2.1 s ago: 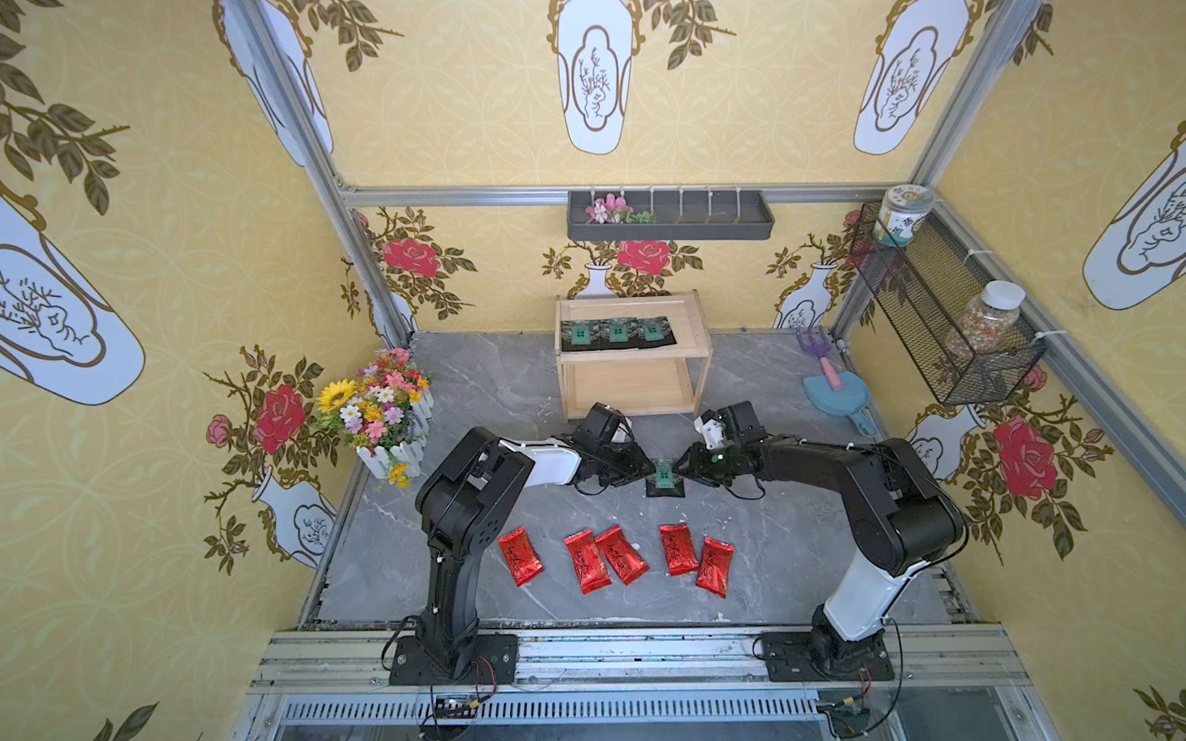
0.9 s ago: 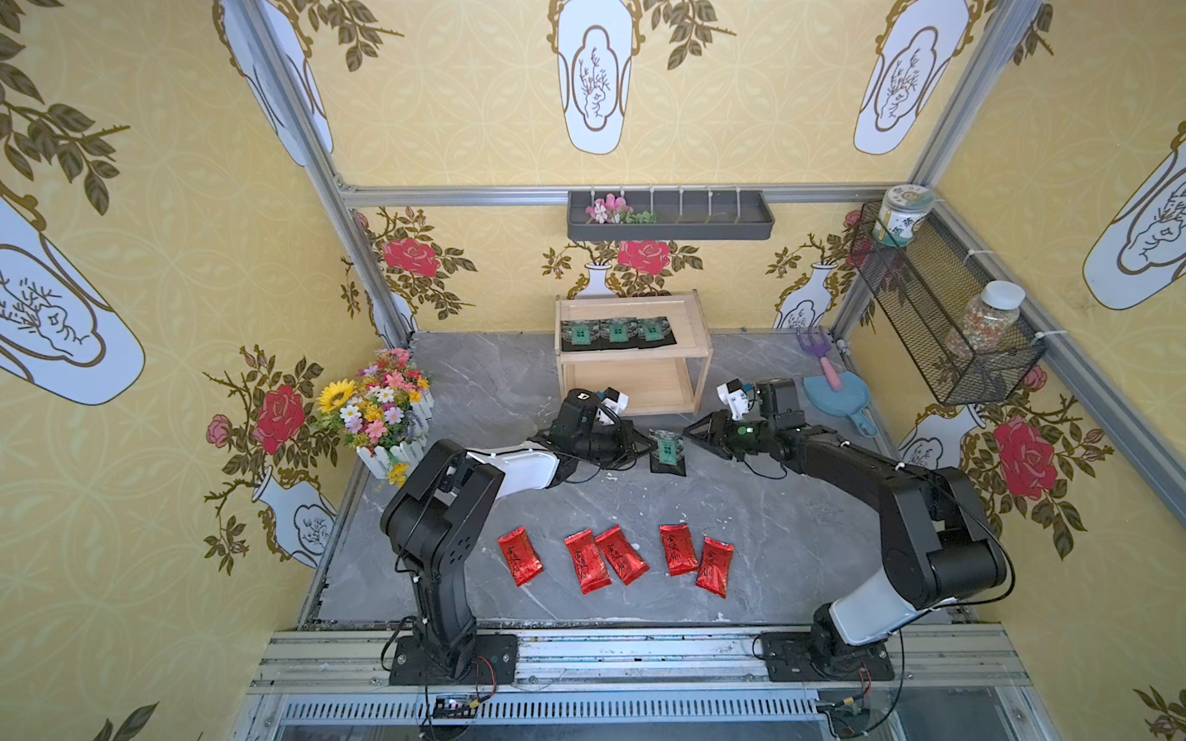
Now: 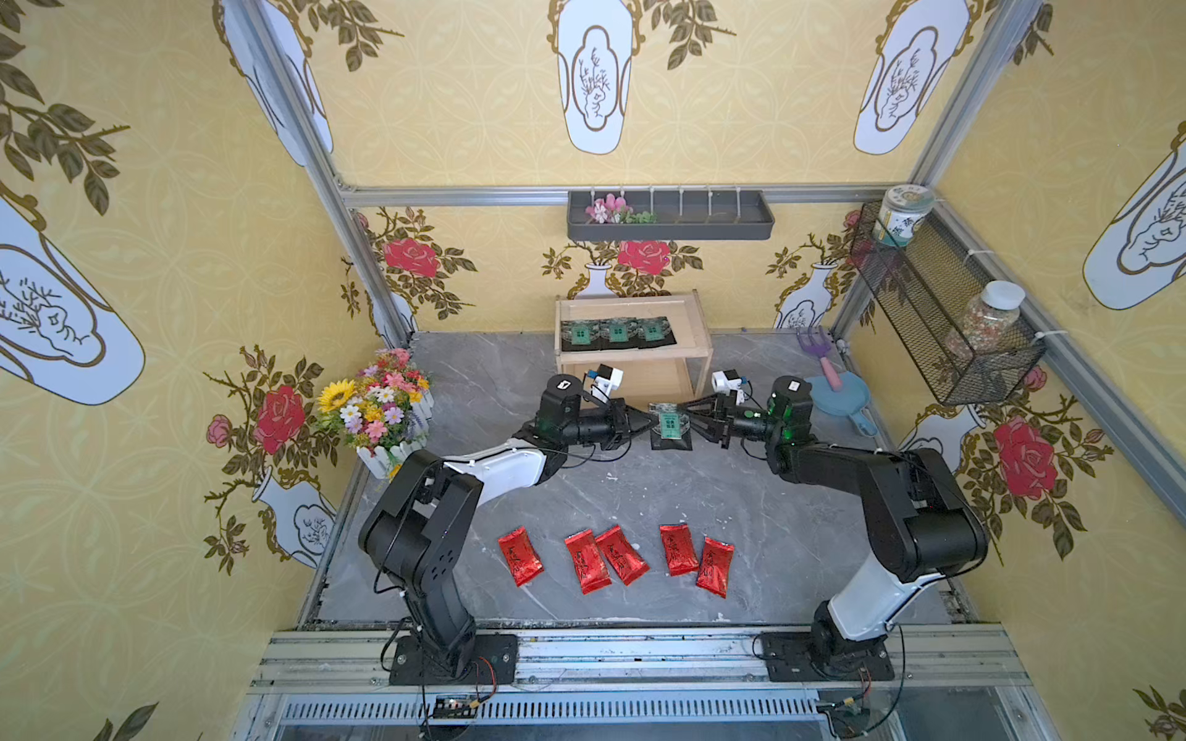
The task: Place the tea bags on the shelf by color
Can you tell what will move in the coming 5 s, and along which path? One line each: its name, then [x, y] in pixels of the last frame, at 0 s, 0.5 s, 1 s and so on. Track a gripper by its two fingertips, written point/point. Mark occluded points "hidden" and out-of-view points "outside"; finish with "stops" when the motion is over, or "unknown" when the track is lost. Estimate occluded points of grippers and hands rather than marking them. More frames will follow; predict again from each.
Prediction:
green tea bag: [671, 426] [667, 424] [666, 421] [664, 419] [681, 375] [689, 325] [683, 314] [678, 319] [678, 324] stops
robot's left gripper: [657, 421]/[658, 421] [653, 421]/[654, 420] [651, 418]/[651, 417] [650, 417]/[651, 417] [641, 404]/[646, 399] [630, 388]/[637, 383] [621, 387]/[628, 381] stops
robot's right gripper: [678, 407]/[678, 415] [678, 400]/[677, 406] [673, 411]/[674, 417] [674, 414]/[674, 415] [693, 372]/[694, 373] [700, 313]/[701, 314] [687, 310]/[688, 311] [685, 311]/[687, 313] [688, 314]/[692, 318] stops

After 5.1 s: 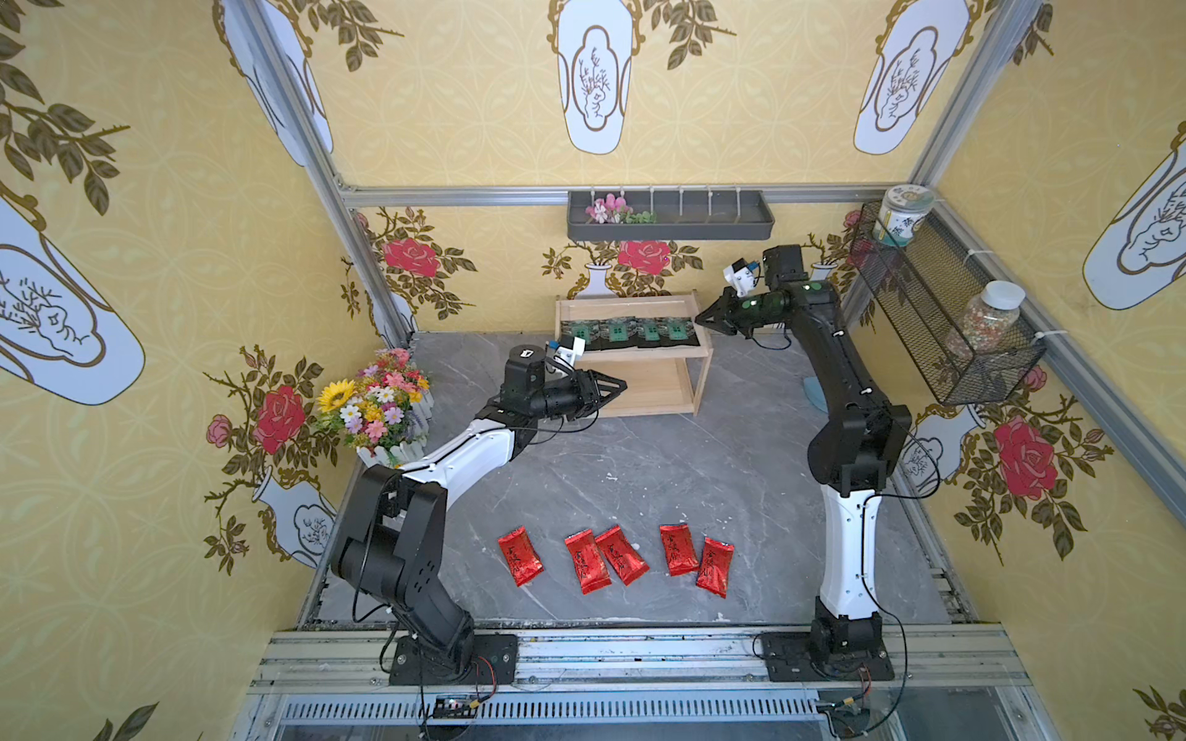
red tea bag: [587, 561] [587, 561] [587, 561] [587, 561] [587, 561] [587, 549] [588, 533] [593, 506] stops
robot's left gripper: [619, 390]/[625, 385] [617, 388]/[623, 382] [592, 430]/[602, 422] [580, 465]/[592, 455] [573, 471]/[585, 460] [570, 477]/[581, 465] [564, 479]/[574, 466] [565, 488]/[574, 476] [579, 509]/[589, 498] stops
robot's right gripper: [696, 319]/[697, 320] [695, 313]/[701, 316] [647, 414]/[661, 410] [591, 526]/[606, 506] [583, 586]/[598, 545] [584, 576]/[601, 535] [584, 547]/[603, 511] [584, 504]/[605, 475] [600, 484]/[620, 475] [599, 492]/[611, 490] [587, 483]/[597, 482]

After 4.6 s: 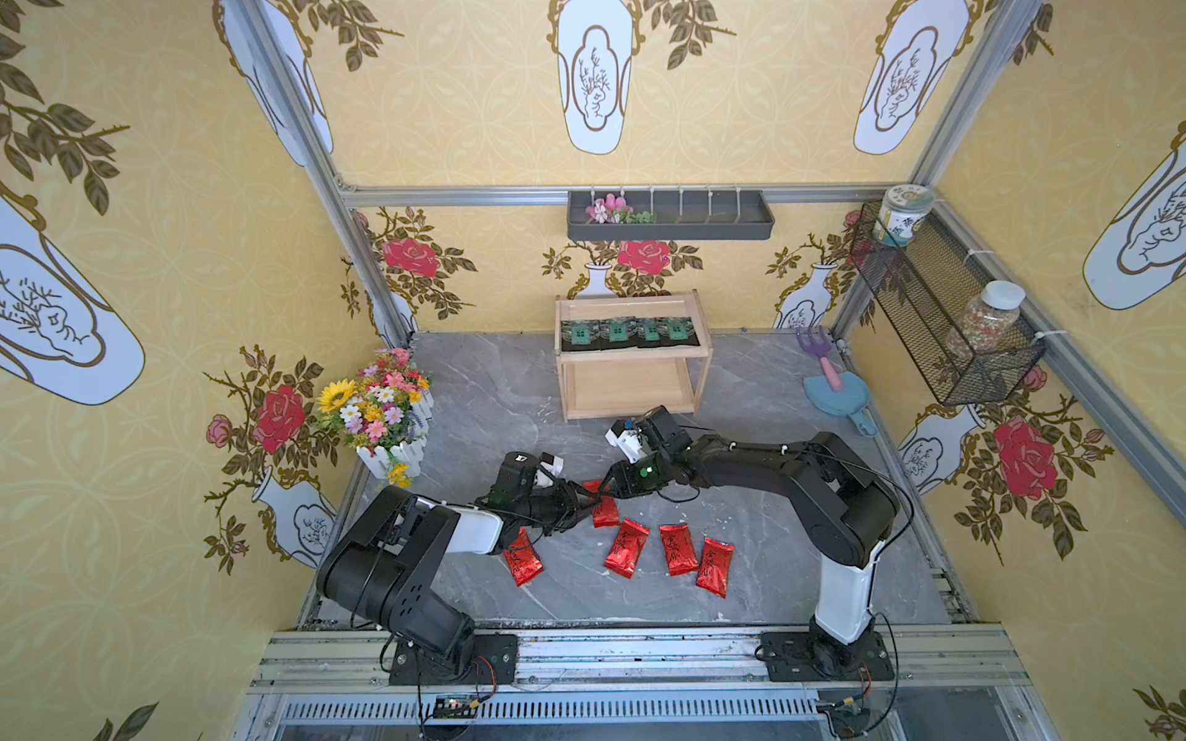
red tea bag: [602, 502] [599, 504] [597, 504] [597, 505] [598, 503] [595, 486] [590, 464] [584, 438] stops
robot's left gripper: [593, 511]/[601, 501] [583, 507]/[590, 497] [574, 485]/[582, 474] [578, 488]/[585, 479] [584, 489]/[587, 486] [580, 479]/[580, 478] [568, 454]/[568, 453] [561, 429]/[561, 429] stops
robot's right gripper: [598, 492]/[610, 490] [585, 481]/[595, 480] [594, 468]/[605, 468] [596, 481]/[606, 482] [594, 481]/[604, 482] [604, 457]/[614, 461] [617, 454]/[625, 467] [608, 441]/[613, 457] [595, 441]/[597, 451] stops

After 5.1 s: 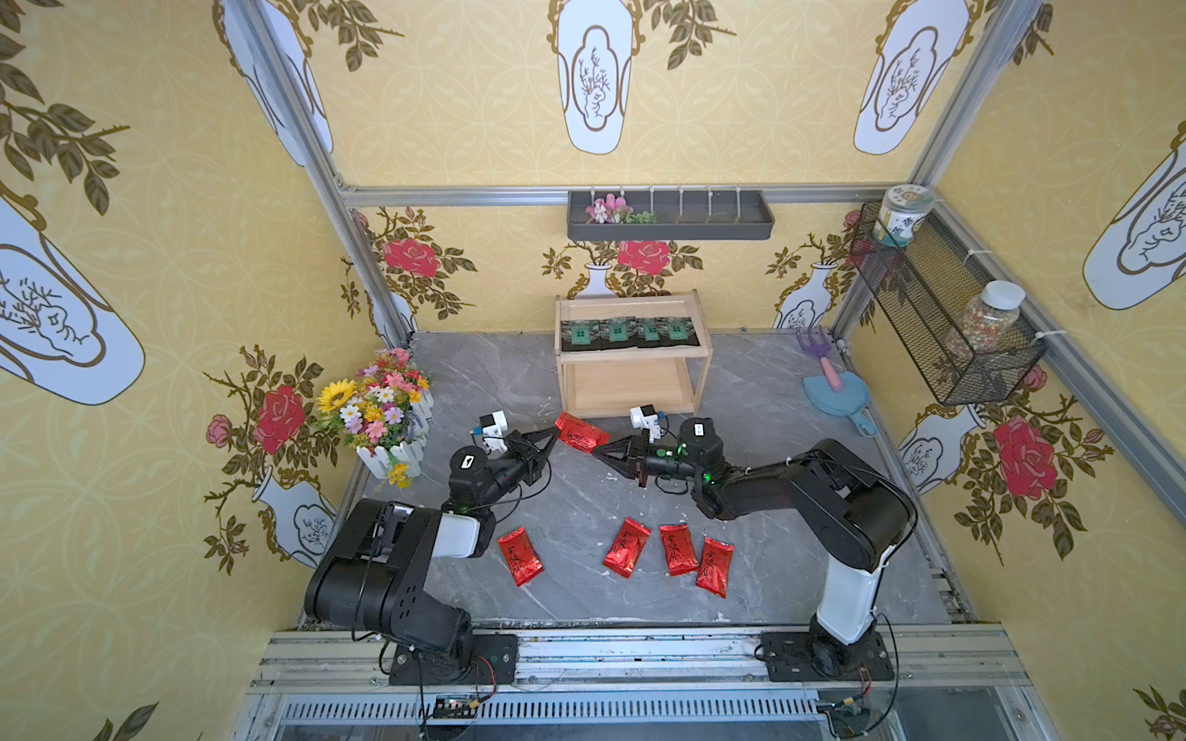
red tea bag: [582, 433] [589, 415] [591, 397] [586, 389] [582, 394] stops
robot's left gripper: [557, 430]/[557, 429] [540, 419]/[543, 410] [537, 430]/[543, 420] [540, 432]/[546, 422] [540, 432]/[546, 423] [540, 434]/[546, 424] [545, 438]/[551, 428] stops
robot's right gripper: [595, 449]/[595, 450] [603, 431]/[604, 432] [591, 407]/[591, 408] [582, 400]/[584, 403] [568, 403]/[574, 411] [571, 408]/[579, 417] [592, 396]/[597, 401] stops

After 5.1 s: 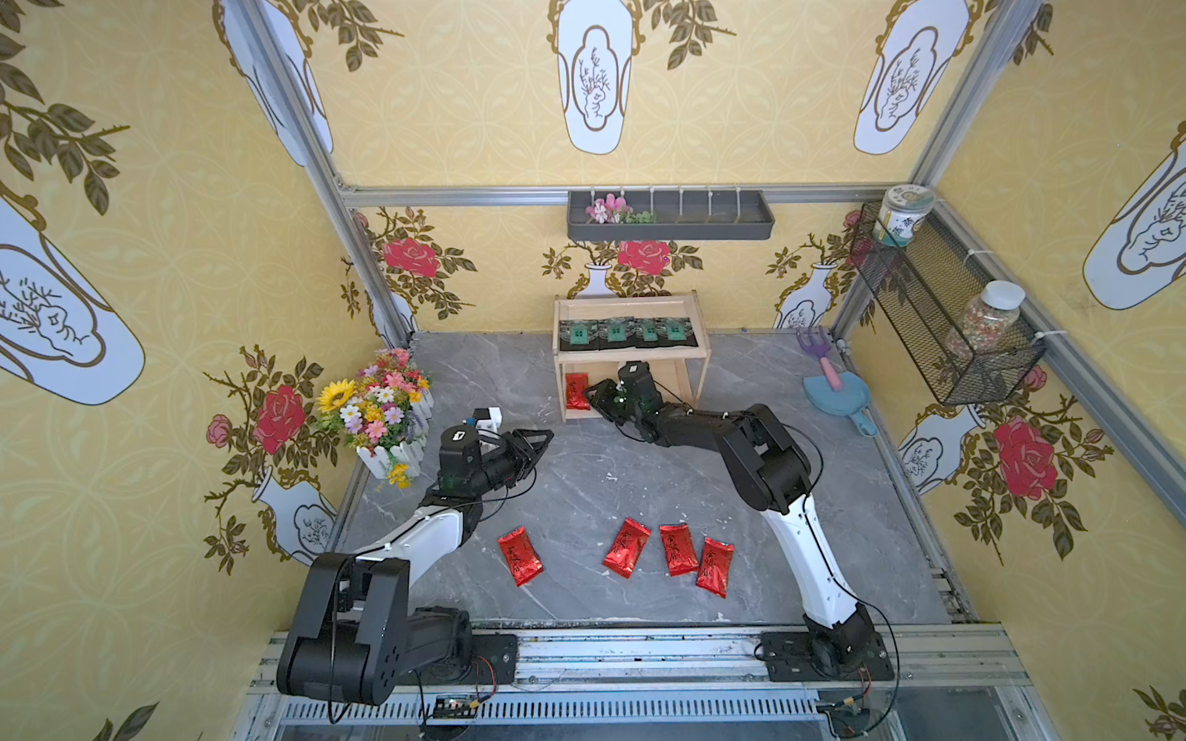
red tea bag: [521, 556] [521, 556] [521, 553] [522, 541] [523, 527] [526, 513] [525, 513] [526, 513] [527, 513] [532, 512] [540, 507]
robot's left gripper: [547, 444]/[552, 434] [538, 449]/[545, 438] [506, 471]/[514, 456] [486, 480]/[495, 459] [493, 488]/[502, 467] [498, 492]/[507, 471] [495, 510]/[504, 488] [497, 521]/[506, 499] [494, 521]/[502, 499] [510, 524]/[515, 510] [527, 500]/[534, 488]
robot's right gripper: [584, 390]/[592, 397] [582, 417]/[595, 420] [506, 531]/[531, 501] [499, 572]/[523, 526] [525, 538]/[552, 503] [523, 533]/[551, 496] [518, 517]/[547, 483] [543, 484]/[560, 481] [539, 484]/[551, 484] [541, 492]/[550, 493] [557, 499]/[566, 500]

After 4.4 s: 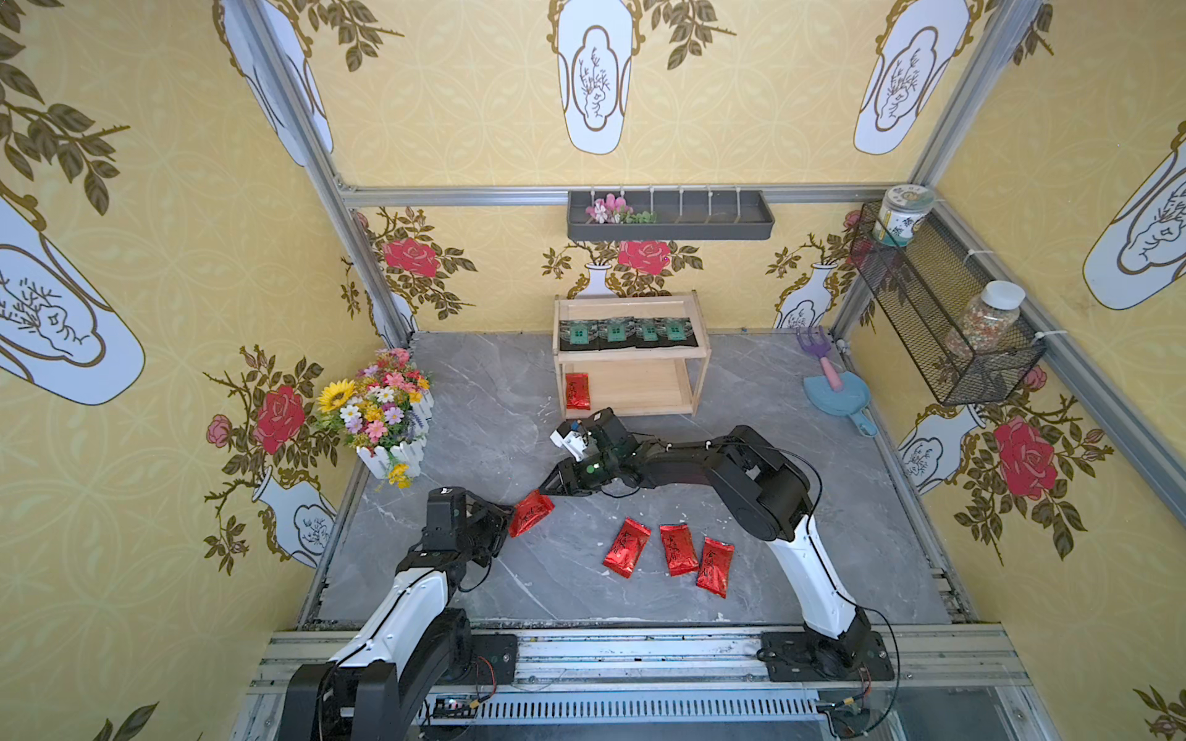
red tea bag: [530, 513] [539, 508] [547, 503] [556, 498] [562, 498] [572, 498] [574, 496] [578, 493] [580, 489] [585, 469] [593, 422]
robot's left gripper: [508, 526]/[514, 510] [523, 507]/[529, 494] [539, 476]/[546, 465] [531, 509]/[541, 494] [550, 503]/[560, 489] [559, 502]/[568, 489] [565, 510]/[574, 497] [569, 509]/[577, 496] [572, 506]/[580, 493] [560, 485]/[568, 472] [544, 454]/[552, 441]
robot's right gripper: [540, 491]/[549, 491] [551, 496]/[560, 497] [572, 505]/[588, 504] [561, 484]/[577, 482] [572, 491]/[588, 492] [584, 495]/[599, 505] [584, 506]/[597, 515] [589, 504]/[598, 511] [588, 503]/[591, 505] [592, 491]/[593, 492] [593, 437]/[593, 438]

